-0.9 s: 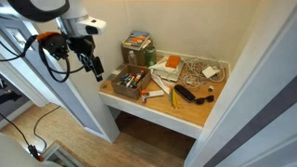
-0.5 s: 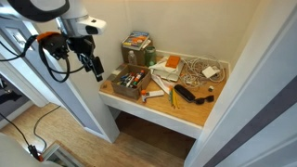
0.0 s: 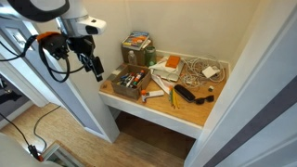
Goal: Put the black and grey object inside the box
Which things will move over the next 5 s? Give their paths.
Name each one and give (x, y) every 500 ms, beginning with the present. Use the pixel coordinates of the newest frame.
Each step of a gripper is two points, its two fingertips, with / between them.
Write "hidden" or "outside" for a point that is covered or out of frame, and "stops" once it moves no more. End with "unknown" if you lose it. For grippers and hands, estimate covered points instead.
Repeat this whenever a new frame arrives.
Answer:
gripper: (101, 80)/(91, 71) (111, 78)/(98, 71) (142, 70)/(124, 69) (170, 70)/(153, 73) (183, 76)/(167, 79) (182, 75)/(167, 79) (184, 82)/(170, 85) (188, 88)/(175, 91) (190, 89)/(178, 92) (190, 92)/(179, 95) (189, 93)/(181, 96)

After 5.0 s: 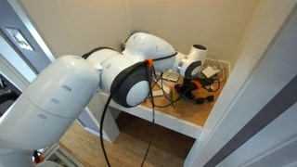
black and grey glasses case: (185, 93) (173, 83) (159, 73) (147, 73) (143, 71) (133, 71) (130, 73) stops
gripper: (189, 93)/(181, 96) (186, 85)/(178, 87) (164, 77)/(154, 76) (152, 76)/(143, 74) (148, 76)/(139, 73) (137, 74)/(127, 72) (134, 77)/(125, 74) (133, 80)/(124, 77) (132, 77)/(121, 72) (134, 69)/(121, 67) (147, 66)/(132, 67)

